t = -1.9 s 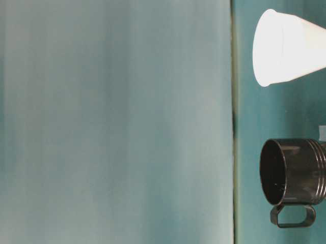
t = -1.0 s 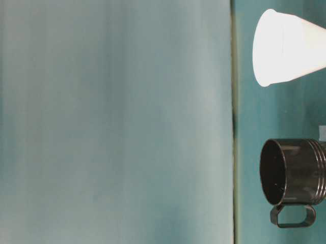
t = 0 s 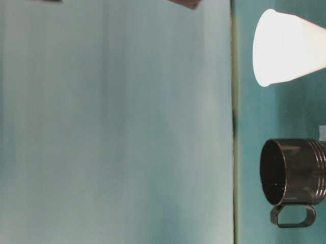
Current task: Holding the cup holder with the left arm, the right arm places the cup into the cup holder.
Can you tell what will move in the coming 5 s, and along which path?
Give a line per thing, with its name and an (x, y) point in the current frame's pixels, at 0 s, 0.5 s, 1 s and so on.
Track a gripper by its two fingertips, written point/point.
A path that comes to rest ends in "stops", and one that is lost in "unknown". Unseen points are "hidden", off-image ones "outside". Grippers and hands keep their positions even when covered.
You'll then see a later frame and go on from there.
robot's left gripper: outside (222, 232)/(223, 232) (230, 221)/(231, 221) (248, 216)/(249, 217) (243, 210)/(244, 211) (245, 212)/(246, 212) (242, 209)/(246, 212) (243, 199)/(274, 221) (250, 200)/(282, 223) (272, 205)/(309, 228) (283, 199)/(321, 219)
robot's right gripper: (198, 6)/(198, 6) (224, 27)/(223, 27) (229, 44)/(229, 43) (233, 54)/(232, 54) (240, 50)/(239, 50) (241, 49)/(241, 49) (255, 52)/(242, 45) (251, 55)/(236, 45) (268, 53)/(249, 44) (290, 56)/(267, 48) (295, 63)/(271, 54)

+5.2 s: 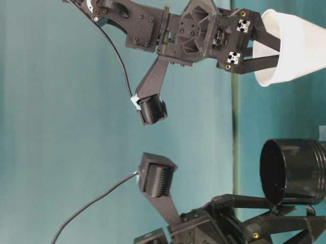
white paper cup: (289, 48) (289, 48) (289, 48) (289, 48) (289, 49) (274, 44) (253, 37) (203, 52) (150, 69) (161, 75) (179, 79)
black cup holder with handle: (295, 176) (295, 176) (295, 176) (295, 173) (298, 170) (294, 159) (287, 144) (265, 123) (241, 101) (235, 96) (231, 92)
robot's left gripper: (285, 199)/(322, 218) (294, 195)/outside (296, 195)/outside (301, 196)/(324, 206) (315, 201)/outside (304, 195)/(315, 200) (291, 177)/(302, 181) (266, 151)/(275, 153) (243, 132)/(251, 133) (232, 126)/(240, 126) (230, 125)/(238, 125)
robot's right gripper: (294, 64)/(271, 54) (296, 64)/(272, 55) (296, 65)/(272, 55) (291, 60)/(278, 54) (287, 58)/(285, 58) (282, 43)/(281, 43) (248, 42)/(247, 42) (183, 54)/(183, 53) (147, 71)/(147, 71) (145, 87)/(145, 86) (179, 84)/(179, 83)

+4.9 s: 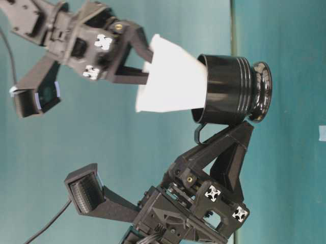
white paper cup: (176, 79) (191, 78) (196, 80) (191, 82) (184, 78) (191, 75) (214, 72) (254, 71) (266, 88) (266, 96) (268, 96)
black cup holder with handle: (231, 93) (233, 90) (234, 89) (228, 90) (220, 87) (226, 87) (239, 87) (279, 88) (295, 95) (295, 102) (297, 102)
robot's left gripper: (231, 125)/(238, 125) (227, 123)/(234, 123) (225, 123)/(233, 122) (222, 122)/(229, 122) (218, 121)/(224, 120) (222, 121)/(229, 121) (229, 124)/(235, 123) (267, 125)/(275, 124) (300, 134)/(309, 133) (297, 139)/(306, 138) (293, 134)/(308, 132)
robot's right gripper: (176, 85)/(176, 84) (190, 82)/(190, 82) (199, 86)/(199, 86) (194, 98)/(196, 86) (180, 105)/(186, 85) (133, 103)/(148, 84) (87, 90)/(111, 74) (114, 72)/(137, 57) (125, 68)/(147, 53) (129, 66)/(150, 52) (129, 66)/(150, 52)

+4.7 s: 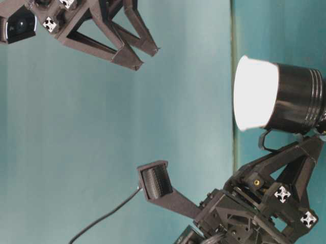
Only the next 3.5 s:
white paper cup: (266, 95) (269, 96) (272, 98) stops
robot's left gripper: (299, 139)/(308, 138) (284, 132)/(313, 128) (275, 136)/(305, 132) (260, 154)/(287, 154) (251, 164)/(275, 167) (237, 163)/(258, 166) (233, 165)/(252, 168) (233, 166)/(252, 168)
robot's right gripper: (129, 67)/(150, 52) (128, 66)/(150, 52) (133, 66)/(156, 50) (131, 68)/(154, 53) (134, 69)/(157, 54) stops

